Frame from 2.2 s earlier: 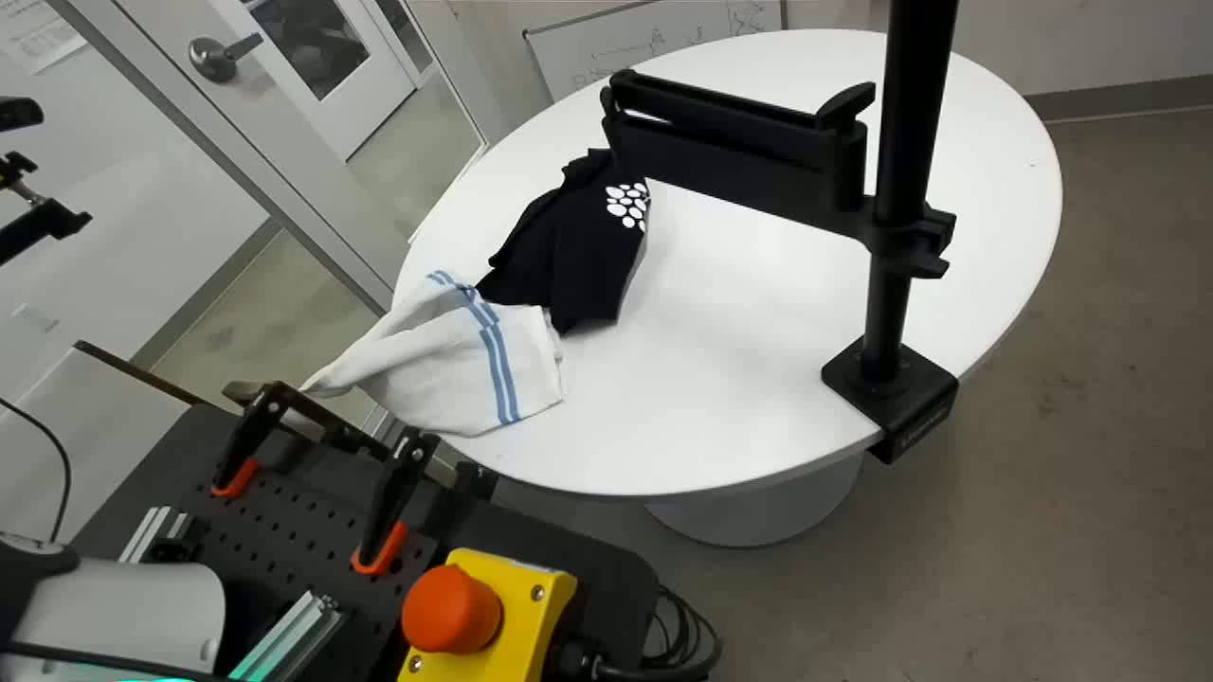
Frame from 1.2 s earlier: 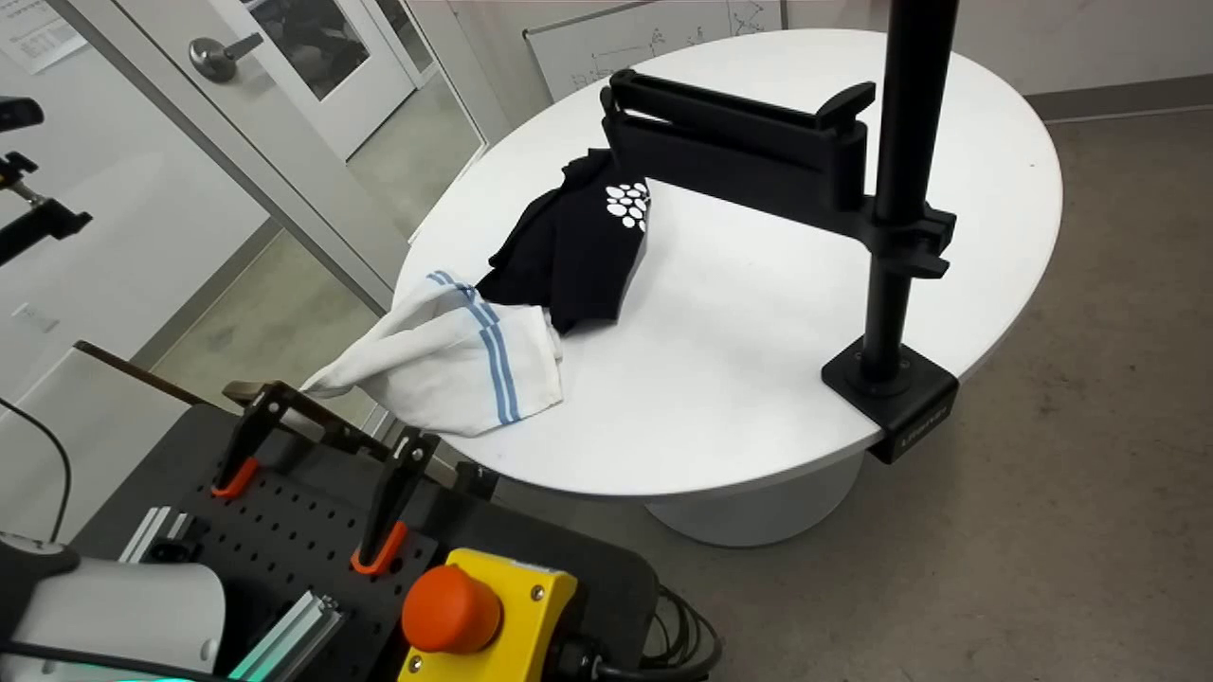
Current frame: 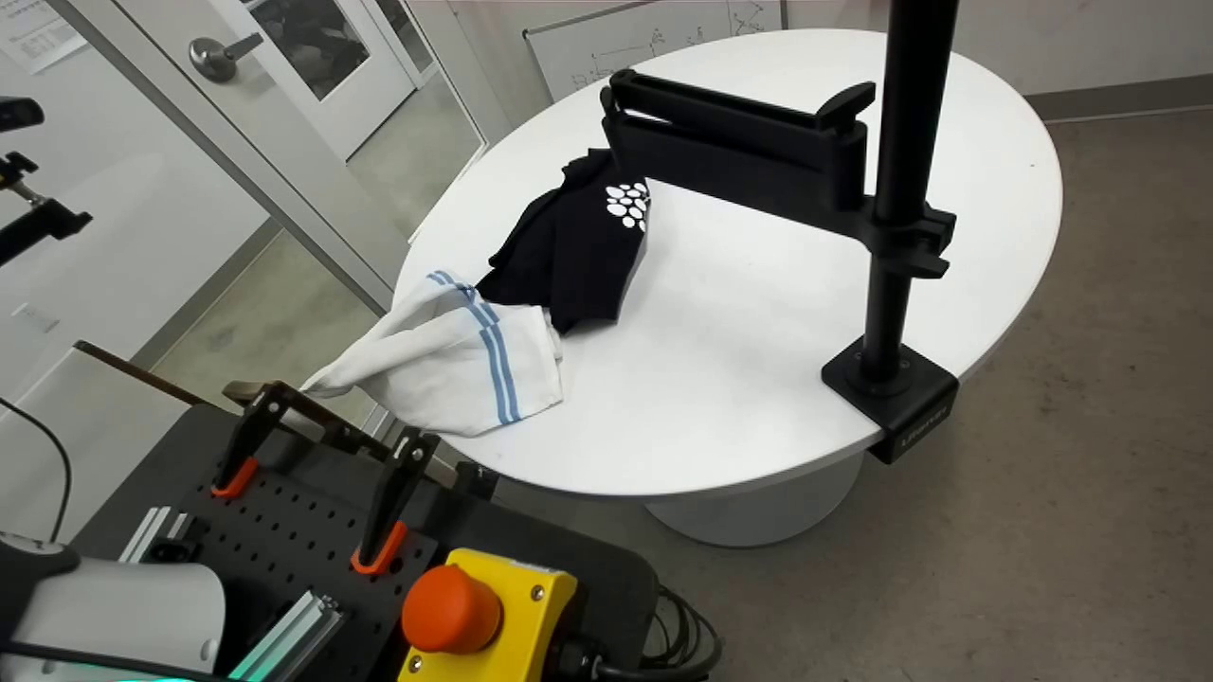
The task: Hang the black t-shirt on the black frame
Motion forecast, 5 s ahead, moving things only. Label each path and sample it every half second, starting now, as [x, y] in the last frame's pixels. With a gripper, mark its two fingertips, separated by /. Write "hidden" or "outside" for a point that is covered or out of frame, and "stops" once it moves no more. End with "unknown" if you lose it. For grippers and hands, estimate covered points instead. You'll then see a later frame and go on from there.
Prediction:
gripper: outside outside outside/[171, 13] [392, 36]/[307, 80] [470, 92]/[395, 130] [530, 123]/[461, 157] [551, 138]/[486, 170] [553, 147]/[488, 179] [536, 157]/[476, 194] [538, 155]/[482, 192] [556, 165]/[504, 196]

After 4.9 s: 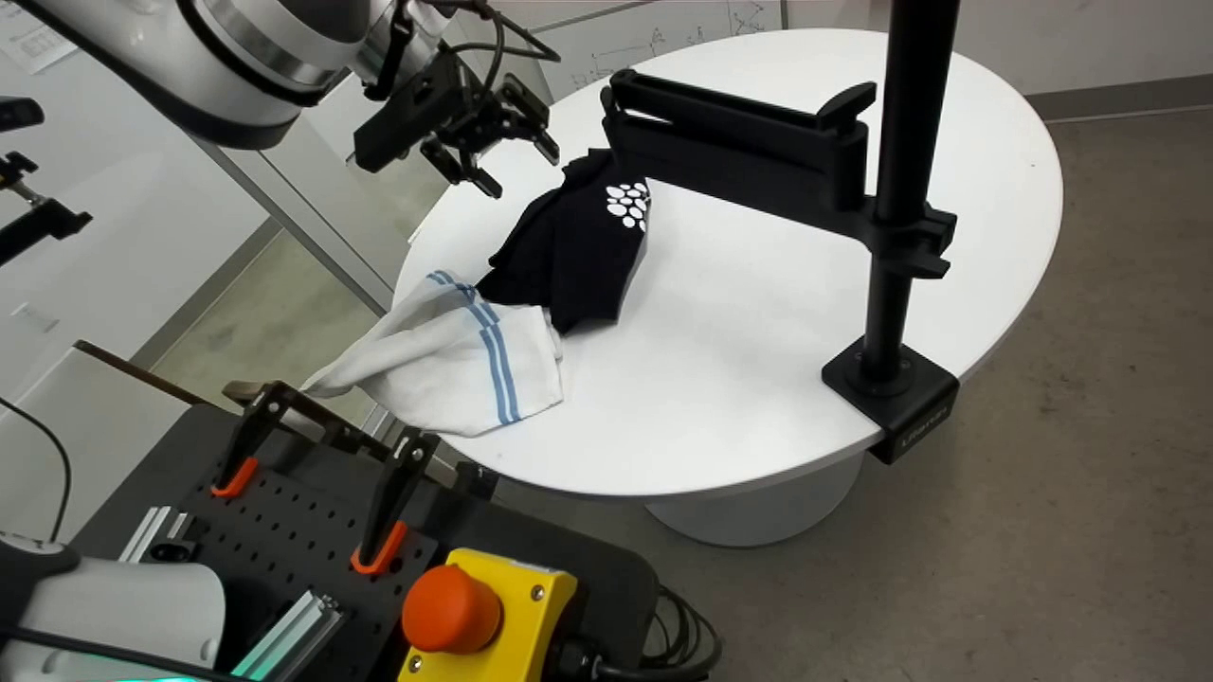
black t-shirt: [574, 239] [576, 237] [577, 236] [577, 234] [573, 230] [545, 222] [507, 210] [482, 191] [461, 170] [450, 151] [457, 137]
gripper: [552, 161]/[500, 193] [578, 198]/[529, 222] [586, 209]/[556, 224] [576, 215]/[572, 217] [569, 205]/[565, 207] [529, 181]/[525, 183] [460, 151]/[455, 154] [414, 107]/[410, 110] [384, 68]/[380, 72] [376, 32]/[371, 36] outside

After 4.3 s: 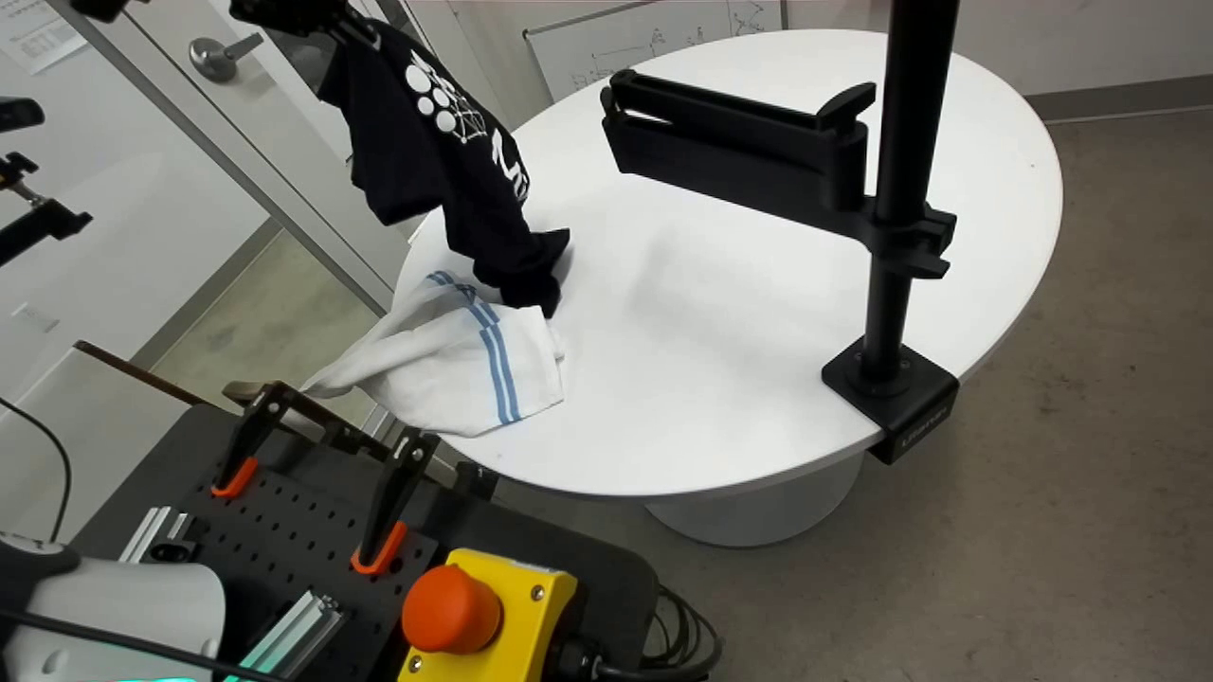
black t-shirt: [447, 155] [454, 142] [462, 129] [483, 124] [500, 124] [530, 128] [568, 138] [646, 161] [677, 167] stops
gripper: [375, 45]/[370, 49] [380, 4]/[375, 8] outside outside outside outside outside outside outside outside outside

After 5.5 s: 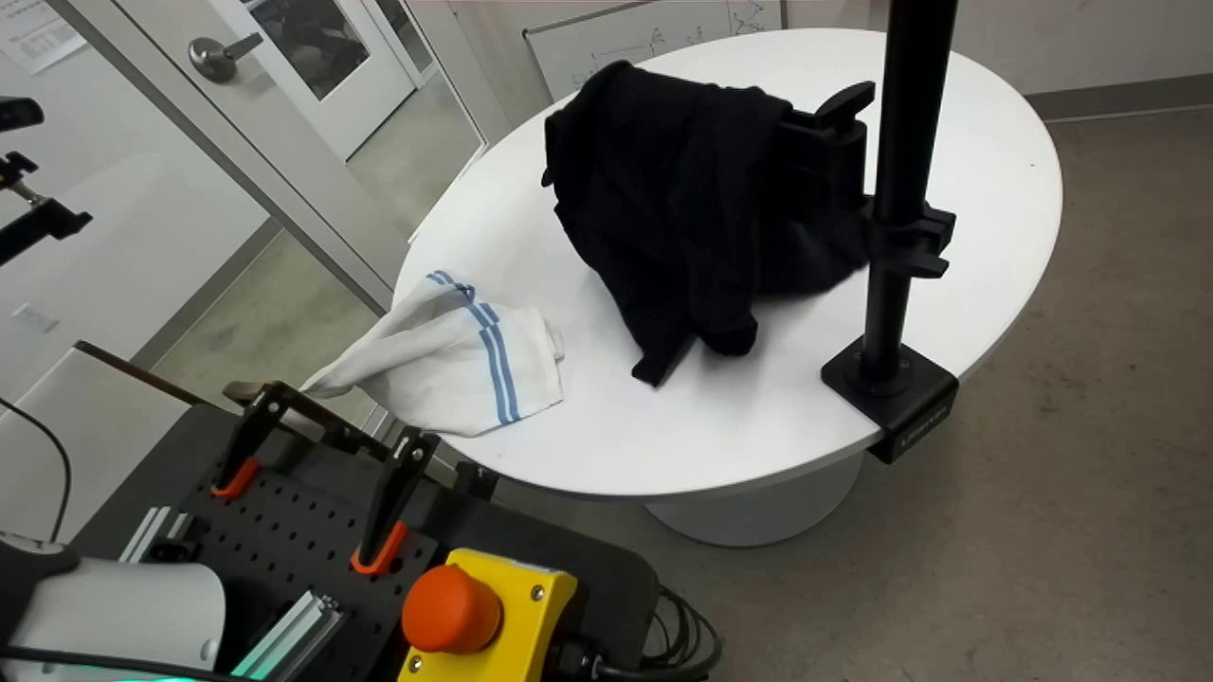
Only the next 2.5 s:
gripper: outside outside outside outside/[426, 46] [416, 56]/[367, 100] [387, 73]/[338, 115]

